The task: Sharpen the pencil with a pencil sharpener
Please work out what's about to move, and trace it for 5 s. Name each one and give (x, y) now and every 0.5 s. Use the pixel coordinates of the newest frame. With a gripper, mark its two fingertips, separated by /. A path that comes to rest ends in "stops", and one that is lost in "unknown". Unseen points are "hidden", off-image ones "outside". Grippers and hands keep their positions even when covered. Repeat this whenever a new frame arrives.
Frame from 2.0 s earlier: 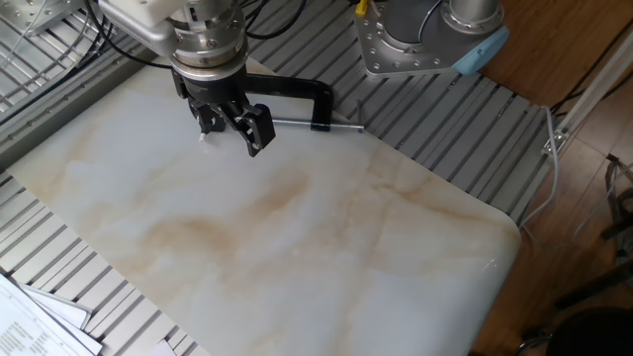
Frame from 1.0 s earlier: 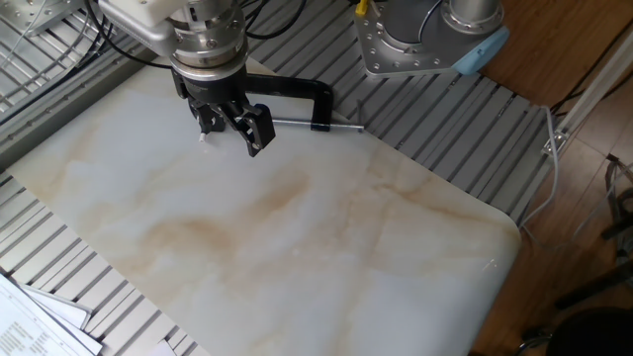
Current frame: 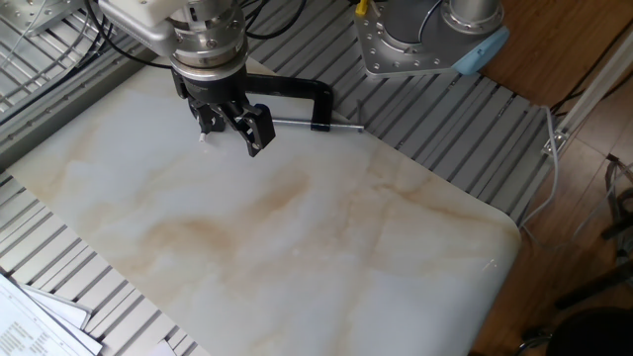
gripper: (240, 133)/(219, 129) (246, 144)/(225, 139) (247, 150)/(226, 145) (253, 154)/(232, 150) (256, 155)/(235, 150) (261, 151)/(235, 146) (248, 151)/(223, 147) (248, 150)/(222, 145) (237, 147)/(211, 143) (241, 151)/(215, 146) (225, 152)/(199, 148)

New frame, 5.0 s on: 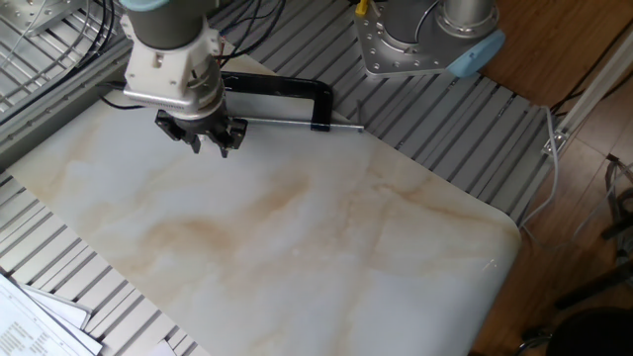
gripper: (225, 152)/(198, 148) (223, 158)/(196, 154) (211, 150)/(185, 148) (207, 149)/(181, 146) (208, 138)/(183, 135) (212, 141)/(187, 138) (213, 144)/(188, 141) (214, 145)/(189, 143) (212, 144)/(188, 142) stops

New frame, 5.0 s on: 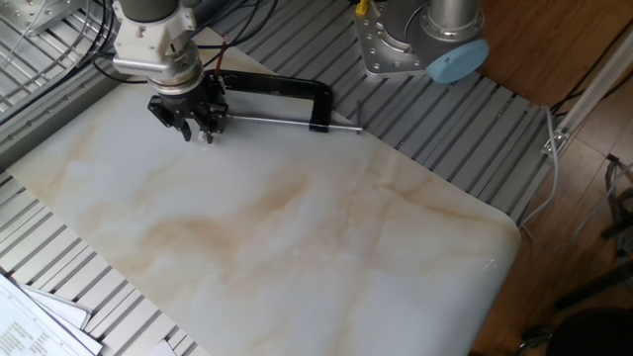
gripper: (210, 141)/(189, 138) (211, 143)/(190, 141) (209, 147)/(189, 145) (208, 143)/(190, 141) (197, 142)/(197, 142) (196, 145)/(195, 145) (199, 147)/(198, 147) (206, 152)/(205, 152) (216, 153)/(195, 152) (215, 151)/(194, 149) (221, 153)/(199, 150)

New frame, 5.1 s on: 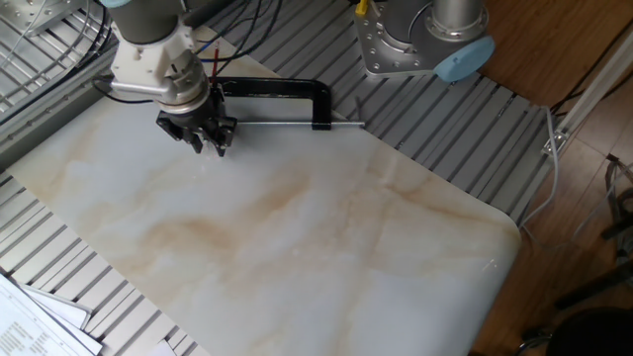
gripper: (223, 154)/(201, 151) (226, 156)/(204, 153) (224, 155)/(223, 155) (230, 147)/(229, 147) (218, 131)/(217, 131) (200, 129)/(199, 129) (193, 129)/(192, 129) (194, 134)/(193, 134) (190, 135)/(189, 135) (190, 134)/(189, 134) (205, 137)/(204, 137)

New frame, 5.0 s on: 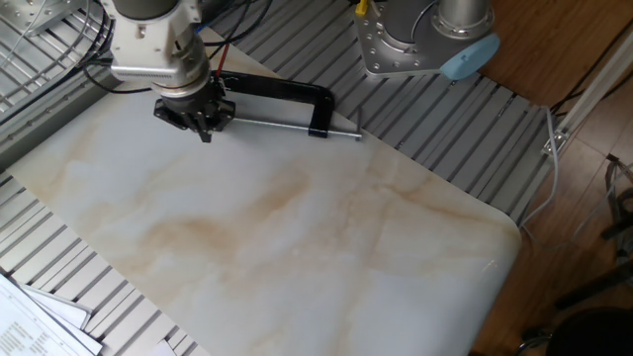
gripper: (207, 137)/(206, 137) (208, 129)/(207, 129) (201, 119)/(200, 119) (184, 123)/(184, 123) (182, 136)/(181, 136) (181, 140)/(180, 140) (178, 133)/(177, 133) (180, 133)/(180, 133) (193, 141)/(192, 141) (210, 144)/(209, 144) (196, 142)/(195, 142)

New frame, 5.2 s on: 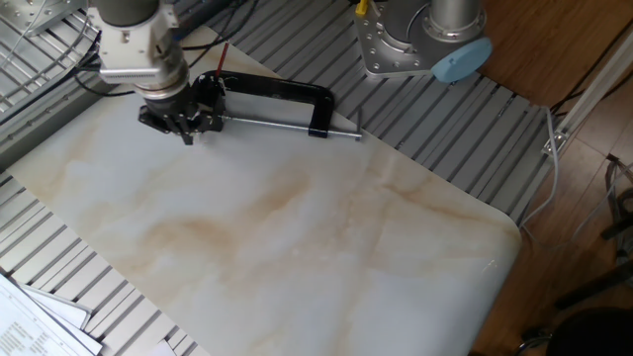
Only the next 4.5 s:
gripper: (189, 142)/(189, 142) (183, 144)/(182, 144) (199, 145)/(198, 145) (215, 142)/(214, 142) (223, 133)/(223, 133) (219, 124)/(213, 124) (231, 119)/(182, 121) (237, 134)/(196, 135) (238, 139)/(210, 139) (235, 136)/(217, 136)

